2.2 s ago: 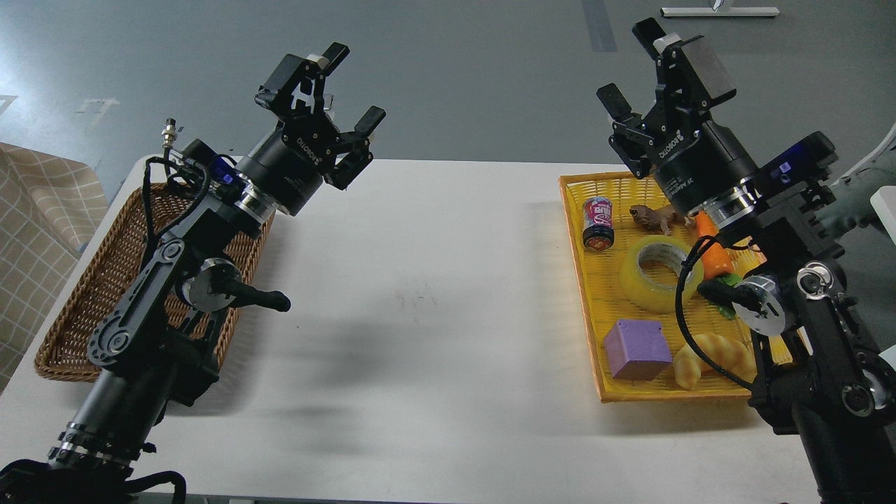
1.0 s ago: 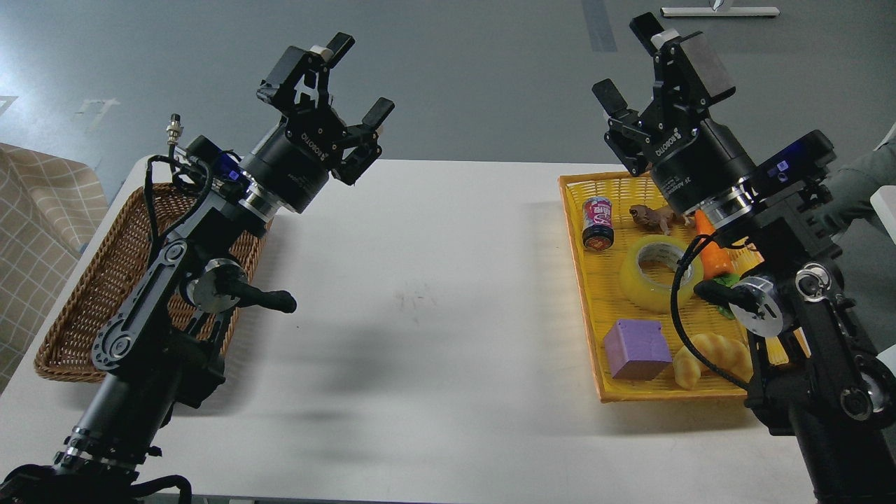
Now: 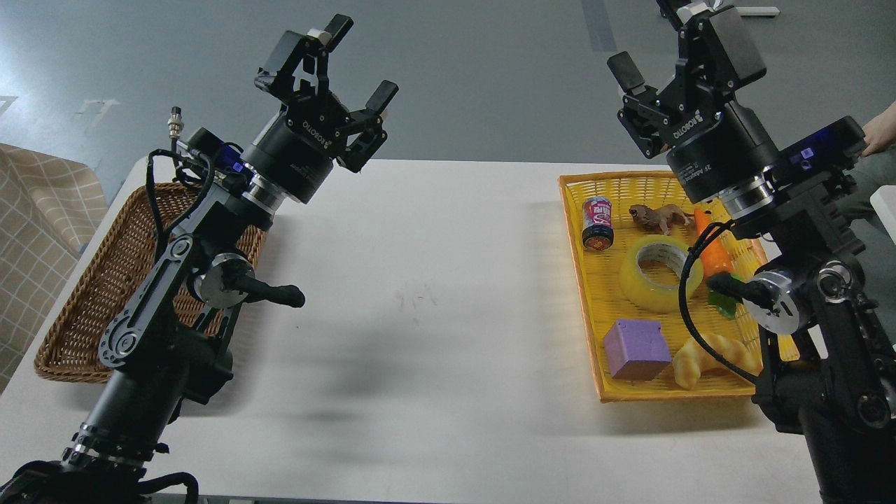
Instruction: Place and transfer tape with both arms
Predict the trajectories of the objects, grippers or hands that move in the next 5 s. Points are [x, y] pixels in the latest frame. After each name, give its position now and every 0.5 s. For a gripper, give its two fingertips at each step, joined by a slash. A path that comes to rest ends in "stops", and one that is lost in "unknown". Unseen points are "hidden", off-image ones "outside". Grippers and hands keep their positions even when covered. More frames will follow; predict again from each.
robot's left gripper: [345, 20]/[389, 81] [348, 10]/[390, 72] [356, 11]/[395, 74] [354, 16]/[392, 77] [355, 18]/[394, 80] [351, 27]/[389, 87] [350, 39]/[389, 97] [360, 43]/[400, 100] [368, 41]/[409, 98] stops
robot's right gripper: outside/[618, 52] outside/[617, 51] outside/[614, 56] [664, 3]/[622, 66] [690, 33]/[673, 85] [639, 129]/[680, 139] [628, 199]/[679, 194] [631, 239]/[681, 235] [619, 251]/[668, 246] [623, 253]/[672, 246] [613, 258]/[662, 253]

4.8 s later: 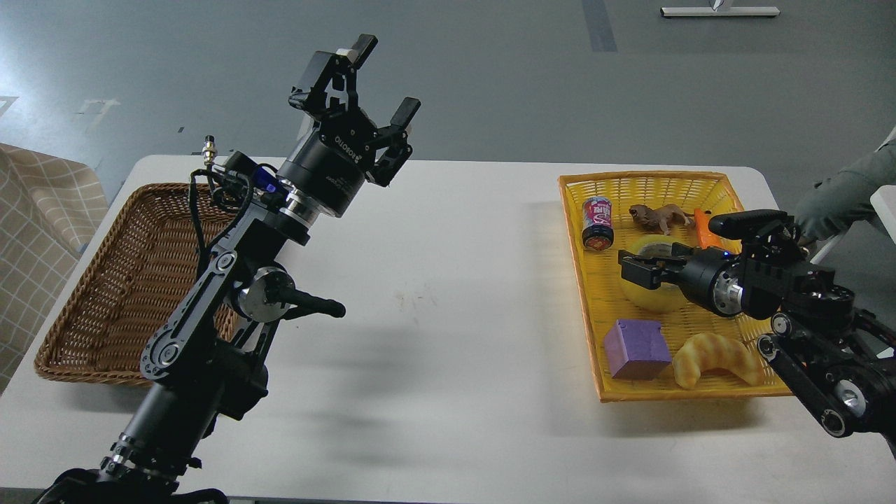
yellow tape roll: [661, 273] [661, 273] [661, 273] [661, 273] [661, 273] [661, 273] [661, 273] [663, 273] [663, 273] [658, 268] [653, 235]
robot's right gripper: [620, 257]/[669, 251] [608, 262]/[656, 256] [603, 262]/[651, 255] [610, 260]/[656, 254] [620, 265]/[667, 258] [612, 267]/[657, 258] [618, 273]/[655, 266] [620, 272]/[648, 267] [622, 276]/[645, 272] [624, 266]/[627, 266] [625, 223]/[628, 223]

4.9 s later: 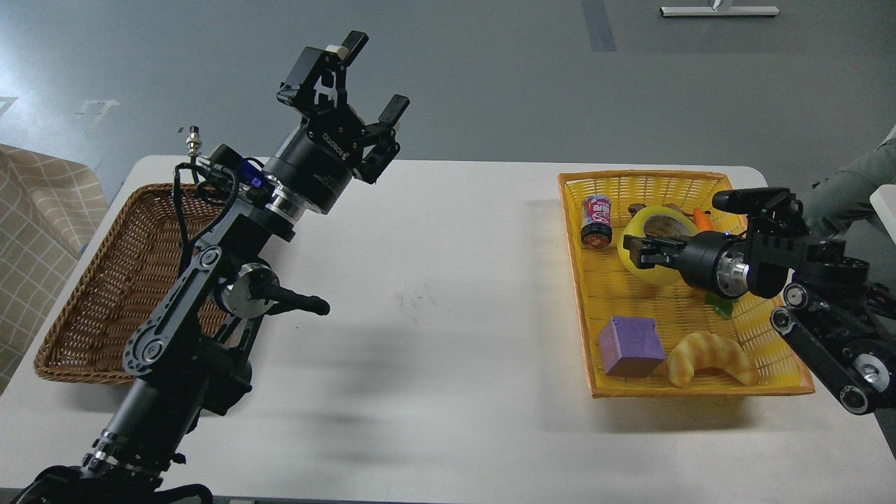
yellow tape roll: [659, 246] [605, 143] [477, 207] [458, 260] [453, 288] [460, 296] [470, 299] [482, 299] stops
robot's left gripper: [360, 36]/[400, 94] [363, 29]/[404, 88] [358, 21]/[400, 81] [355, 20]/[397, 80] [355, 21]/[397, 81] [354, 21]/[396, 81] [344, 12]/[389, 73] [341, 7]/[387, 68] [337, 7]/[382, 68] [341, 15]/[385, 76] [373, 37]/[417, 96]
robot's right gripper: [628, 237]/[630, 236] [571, 144]/[574, 143] [444, 214]/[447, 213] [423, 276]/[425, 275] [421, 296]/[424, 294] [426, 302]/[438, 297] [427, 277]/[463, 265] [451, 159]/[495, 158] [467, 91]/[507, 105] [643, 22]/[621, 74] [720, 22]/[657, 85]

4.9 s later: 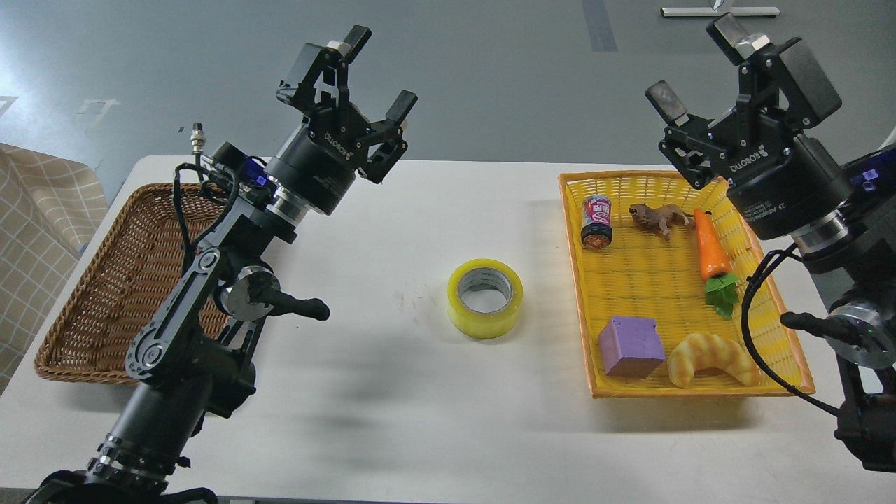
robot's left gripper: [360, 28]/[404, 88] [422, 64]/[452, 122] [393, 46]/[426, 104] [497, 97]/[467, 111] [461, 195]/[416, 191] [485, 230]/[440, 220] [484, 268]/[440, 251] [470, 274]/[427, 253] [478, 273]/[435, 252] [491, 278]/[448, 257] [489, 282]/[452, 265]
robot's right gripper: [719, 18]/[656, 81] [728, 21]/[665, 84] [756, 12]/[695, 78] [757, 19]/[698, 83] [760, 10]/[699, 75] outside/[696, 61] outside/[695, 38] outside/[691, 40] outside/[687, 62] [750, 6]/[688, 72] [751, 18]/[690, 82]

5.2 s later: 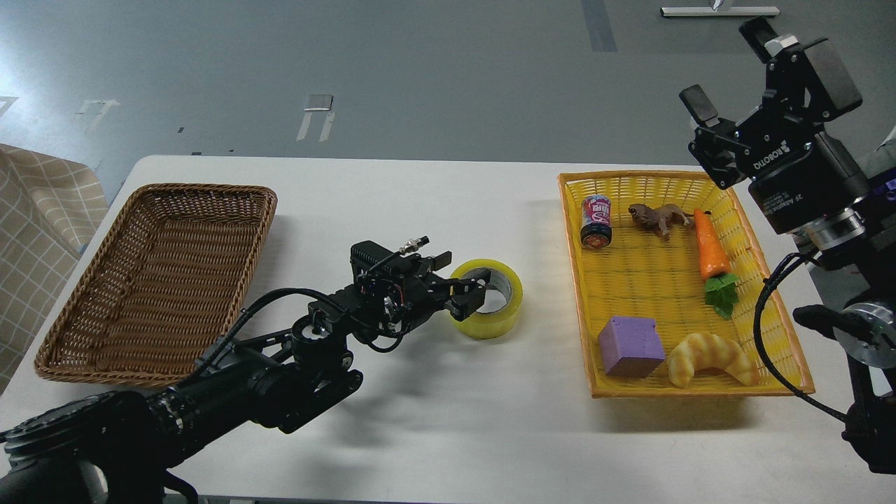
yellow tape roll: [484, 298] [484, 298] [484, 299] [486, 284] [450, 225] [332, 176] [204, 195] [181, 257] [173, 275] stops
robot's left gripper: [484, 270]/[463, 260] [481, 267]/[464, 259] [479, 281]/[465, 273] [472, 269]/[472, 269] [436, 192]/[436, 192] [275, 121]/[275, 121] [169, 182]/[169, 182] [156, 232]/[154, 231] [155, 255]/[130, 248] [160, 249]/[109, 237] [170, 68]/[133, 82]
robot's right gripper: [752, 20]/[691, 84] [752, 20]/[691, 84] [753, 22]/[692, 86] [757, 25]/[695, 88] [758, 19]/[696, 83] [757, 12]/[695, 78] [751, 6]/[690, 73] stops

